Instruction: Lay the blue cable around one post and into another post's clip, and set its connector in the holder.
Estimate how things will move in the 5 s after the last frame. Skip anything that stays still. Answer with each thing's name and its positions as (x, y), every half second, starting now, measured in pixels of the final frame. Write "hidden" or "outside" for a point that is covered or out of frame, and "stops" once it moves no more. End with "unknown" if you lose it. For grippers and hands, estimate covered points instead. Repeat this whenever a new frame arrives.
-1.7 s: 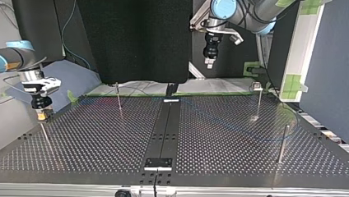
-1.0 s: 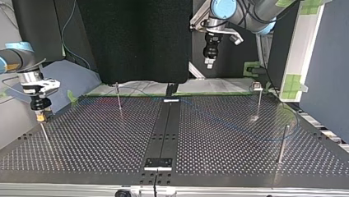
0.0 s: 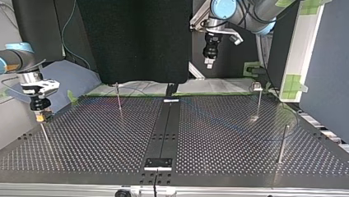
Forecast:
robot's right gripper: (44, 116) (44, 117) (45, 117) (45, 117) (45, 117) (45, 117) (45, 117) (42, 117) (39, 117) (32, 112) (24, 107)

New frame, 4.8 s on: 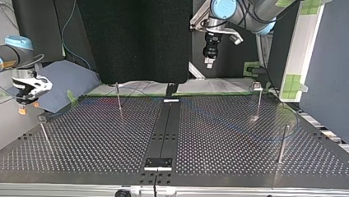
robot's left gripper: (208, 64) (207, 64) (207, 66) (205, 68) (206, 69) (208, 69) (212, 69) stops
robot's right gripper: (28, 107) (27, 108) (47, 103) (70, 101) (96, 96) (115, 93) (138, 85) (154, 73) (149, 72) stops

